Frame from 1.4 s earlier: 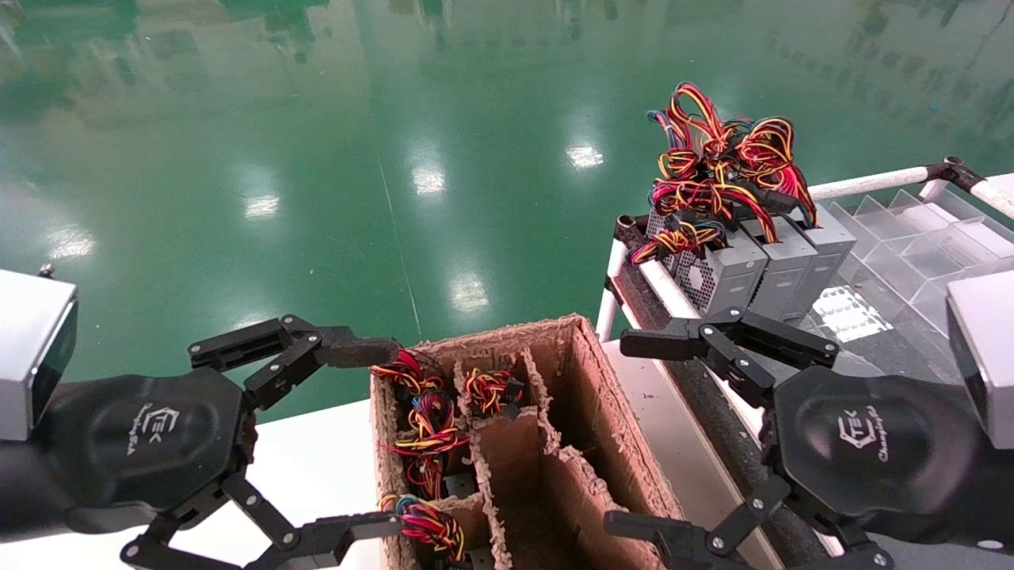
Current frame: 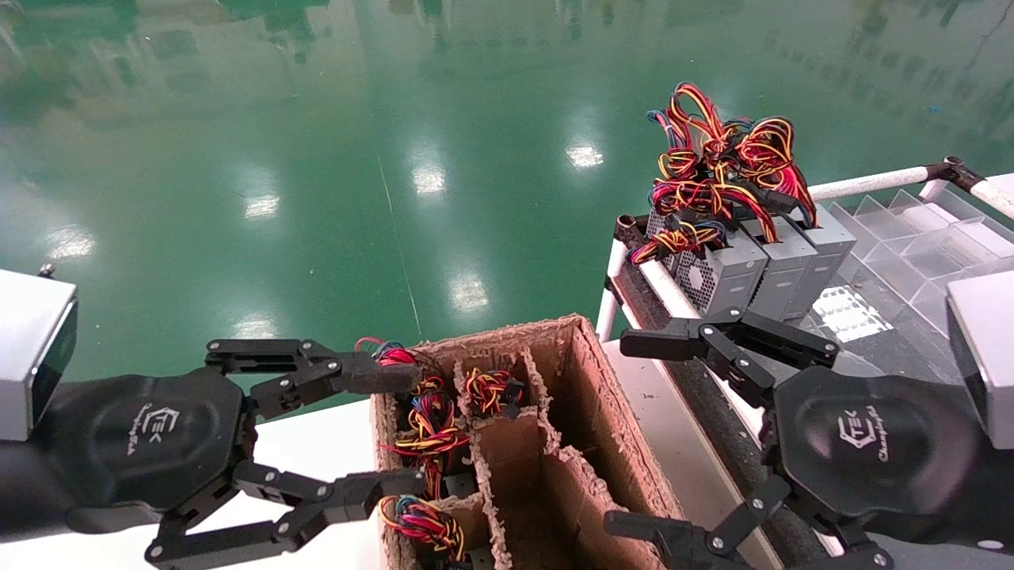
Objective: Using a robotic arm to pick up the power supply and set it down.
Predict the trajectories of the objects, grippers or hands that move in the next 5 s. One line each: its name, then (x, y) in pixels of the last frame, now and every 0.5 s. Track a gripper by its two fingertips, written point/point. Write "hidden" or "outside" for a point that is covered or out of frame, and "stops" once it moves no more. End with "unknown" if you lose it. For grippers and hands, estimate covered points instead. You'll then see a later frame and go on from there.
robot's left gripper: (396, 435)/(399, 324) (410, 398)/(410, 353) (412, 380)/(412, 370) (412, 386)/(412, 364) (404, 416)/(405, 338) (387, 451)/(391, 313) (376, 466)/(383, 304) stops
robot's right gripper: (615, 526)/(620, 386) (615, 526)/(620, 386) (615, 526)/(620, 386) (611, 514)/(619, 383) (569, 518)/(587, 418) (481, 550)/(506, 453) outside/(446, 493) outside/(426, 505) outside/(413, 517) outside/(415, 523) (407, 557)/(415, 532)

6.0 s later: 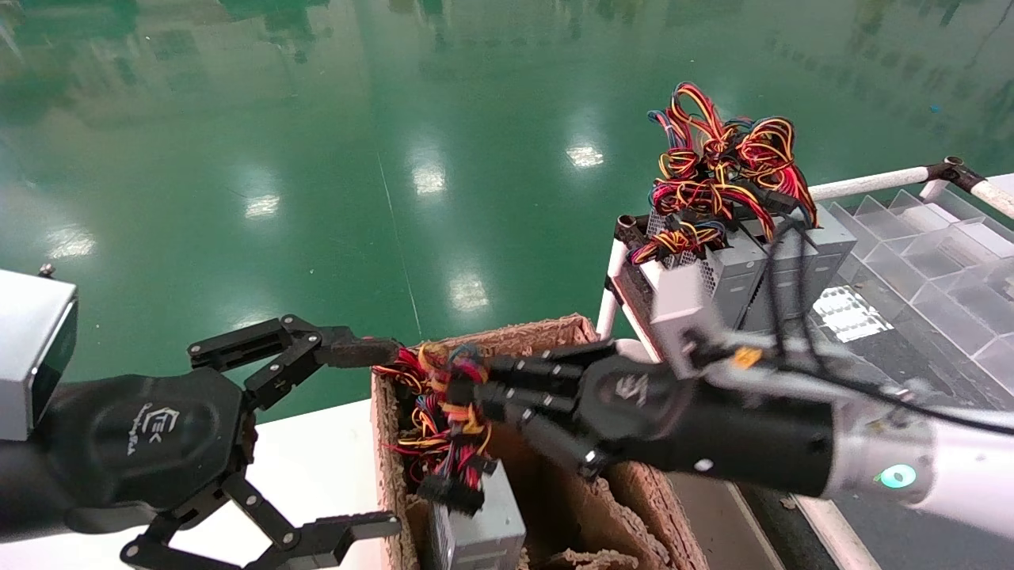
grey power supply with coloured cables: (471, 500) (555, 370) (695, 294) (810, 292) (833, 345) (792, 330) (761, 313) (753, 302) (753, 308) (747, 311) (745, 312)
robot's right gripper: (454, 413)/(459, 402) (557, 259)/(561, 250) (762, 131)/(767, 124) (922, 148)/(929, 142) (880, 223)/(885, 218) (801, 233)/(806, 228) (776, 216)/(781, 211) (764, 208)/(769, 203) (769, 209)/(779, 199) (786, 187)/(811, 164) (780, 195)/(816, 154)

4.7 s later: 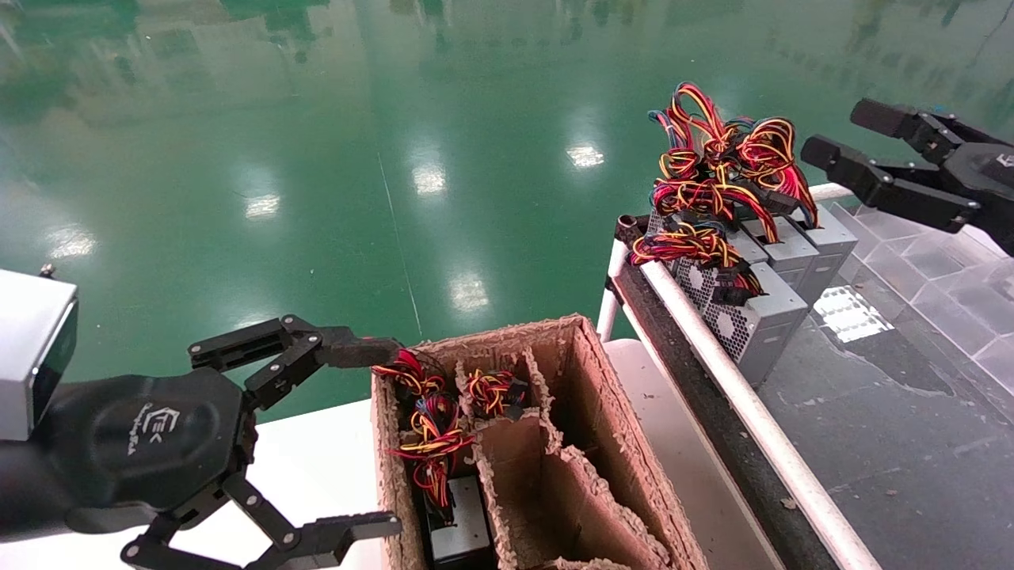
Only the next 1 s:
robot's right gripper: (791, 180)/(822, 151) (767, 212)/(804, 162) (723, 269)/(753, 202)

